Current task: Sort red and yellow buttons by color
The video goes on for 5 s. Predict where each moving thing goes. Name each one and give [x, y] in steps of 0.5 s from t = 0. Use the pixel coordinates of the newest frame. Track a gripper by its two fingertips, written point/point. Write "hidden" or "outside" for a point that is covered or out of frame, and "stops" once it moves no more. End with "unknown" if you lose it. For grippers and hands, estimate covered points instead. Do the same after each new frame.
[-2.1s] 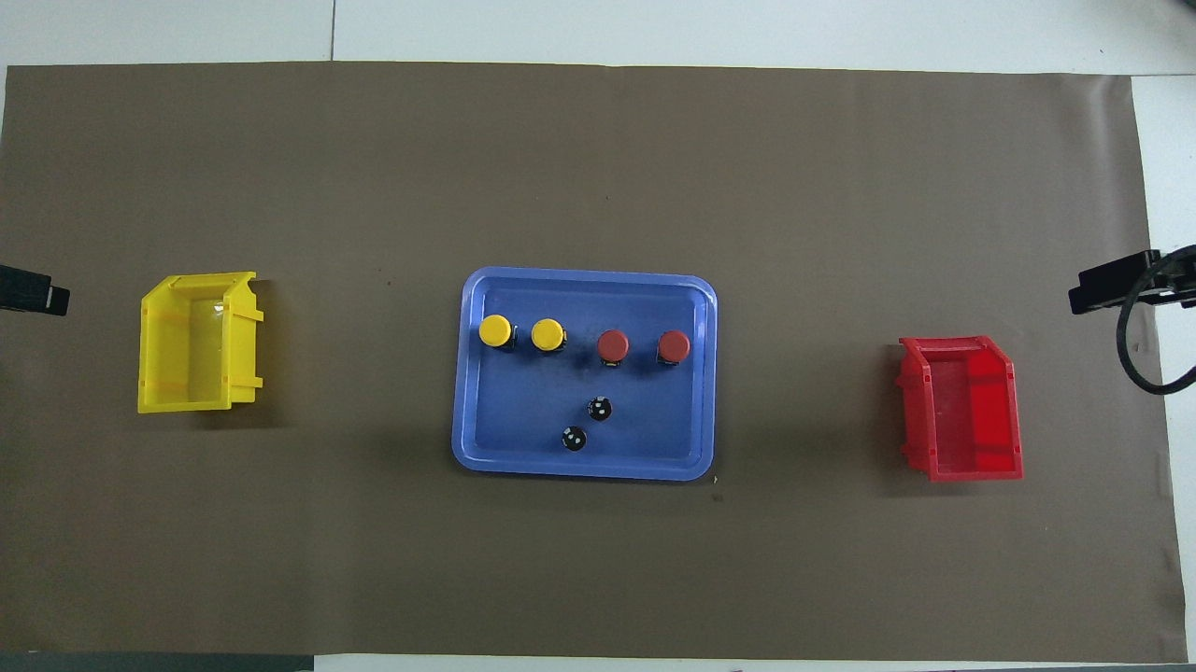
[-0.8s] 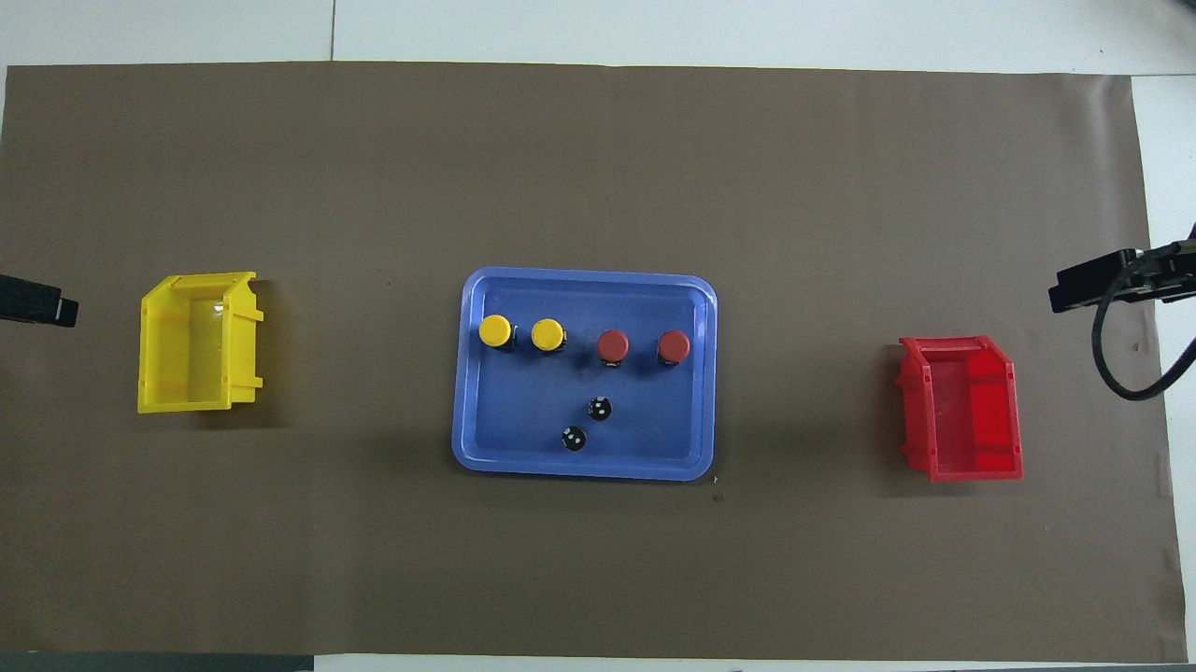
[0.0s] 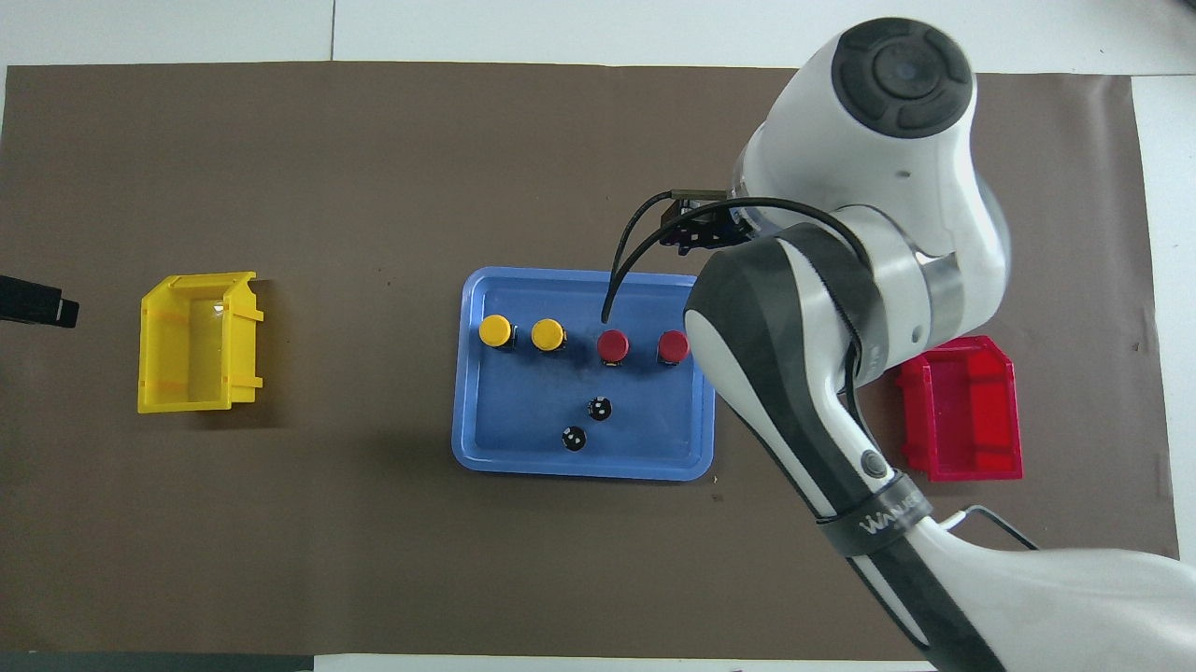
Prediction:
red button: [673, 347] [673, 347] [673, 347] [673, 347] [673, 347] [675, 346] [712, 338] [906, 341] [976, 416] [976, 432] [967, 440]
robot's left gripper: [62, 313]/outside [64, 321]/outside [64, 322]/outside [64, 322]/outside [64, 322]/outside [63, 322]/outside [63, 321]/outside [225, 282]/[127, 286] [469, 289]/[393, 297] [492, 300]/[431, 307] [512, 318]/[454, 325]
robot's right gripper: [775, 251]/[691, 245] [711, 302]/[639, 297] [714, 336]/[651, 330] [710, 343]/[654, 338] [702, 341]/[656, 337] [692, 344]/[651, 342] [718, 323]/[687, 320] [962, 339]/[927, 341] [1005, 414]/[974, 420] [1007, 427]/[977, 433] [987, 433]/[959, 438]

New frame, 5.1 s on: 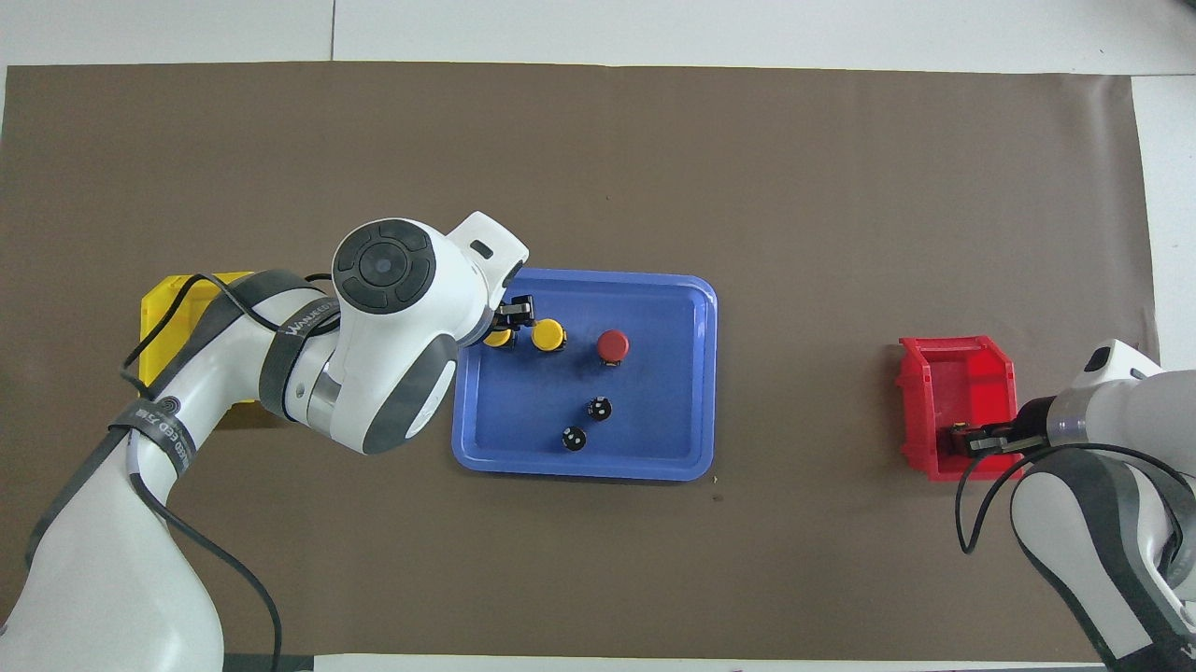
yellow button: [495, 332] [495, 332] hidden [448, 318] [300, 303] [171, 311] [183, 362] [191, 367] stops
robot's left gripper: [511, 319]/[454, 326] [513, 326]/[462, 333] [508, 330]/[478, 335] [480, 315]/[448, 321] [301, 290]/[267, 295] [152, 306]/[119, 314] [181, 359]/[150, 366] [198, 362]/[169, 369] [199, 360]/[168, 367] [185, 343]/[138, 353] [121, 322]/[31, 333]
robot's right gripper: [986, 433]/[958, 439] [982, 437]/[954, 443] [987, 429]/[952, 437] [998, 373]/[953, 383] [851, 308]/[788, 311] [664, 307]/[607, 303] [639, 319]/[586, 316] [640, 335]/[588, 334] [640, 343]/[593, 342] [634, 346]/[601, 345] [697, 301]/[668, 301]

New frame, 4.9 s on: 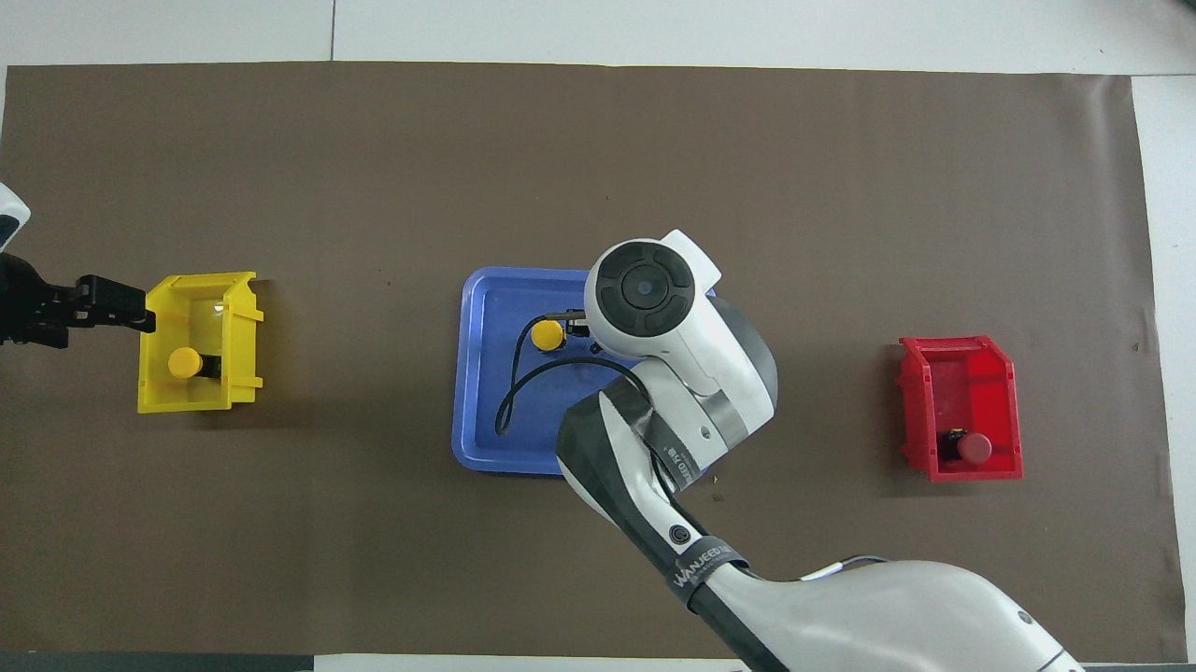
red button: hidden [912, 312] [956, 341] [962, 369] [958, 388] stops
yellow button: [548, 336] [548, 336] [548, 336] [548, 336] [548, 336] [548, 336] [548, 336] [548, 336] hidden hidden [360, 281]
robot's left gripper: [139, 321]/[55, 336] [78, 326]/outside [62, 324]/outside [63, 324]/outside [66, 323]/outside [160, 304]/[60, 305] [488, 330]/[410, 341] [553, 323]/[487, 339] [561, 330]/[519, 341] [553, 328]/[523, 336] [362, 263]/[327, 271]
robot's right gripper: [647, 326]/[619, 325] [893, 292]/[859, 295] [983, 335]/[951, 339] [986, 367]/[957, 370] [977, 377]/[949, 381] [976, 388]/[949, 391] [975, 389]/[941, 393] [997, 379]/[946, 386] [1064, 332]/[990, 343] [1194, 296]/[1093, 305] outside/[1126, 286]

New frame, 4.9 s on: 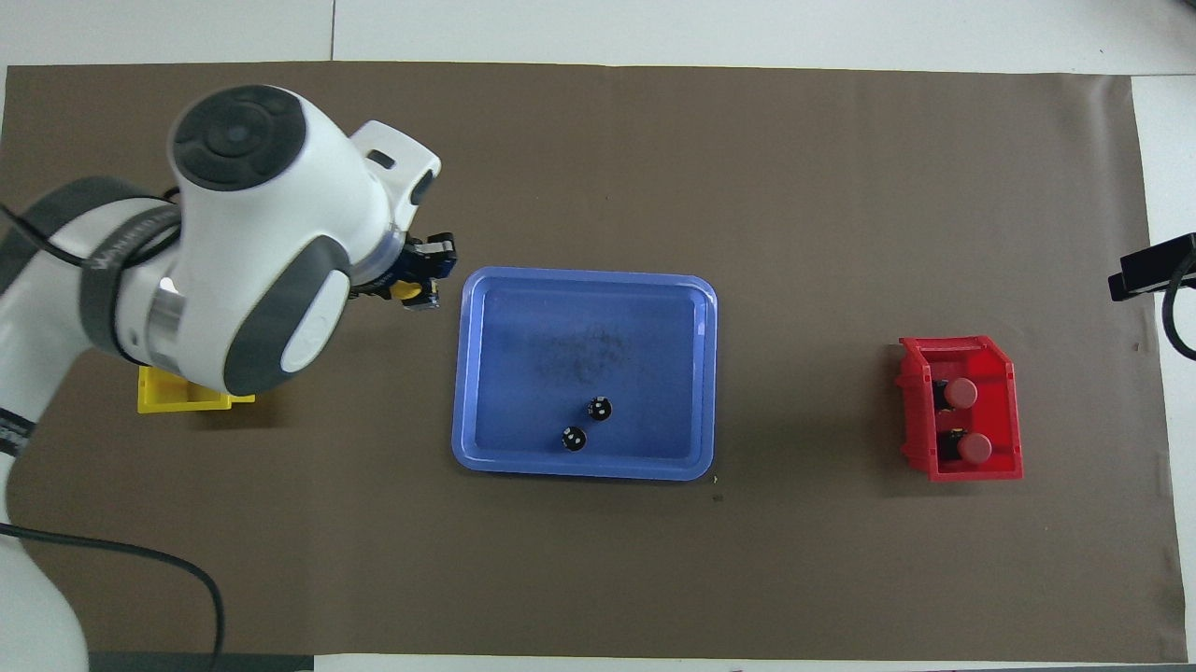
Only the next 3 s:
yellow button: [413, 291] [180, 257] [171, 281] [185, 296] stops
robot's left gripper: [416, 278]/[381, 286] [144, 242]/[109, 247] [170, 271]/[136, 273] [181, 288]/[149, 290] [189, 297]/[155, 299] [178, 271]/[101, 274] [84, 263]/outside

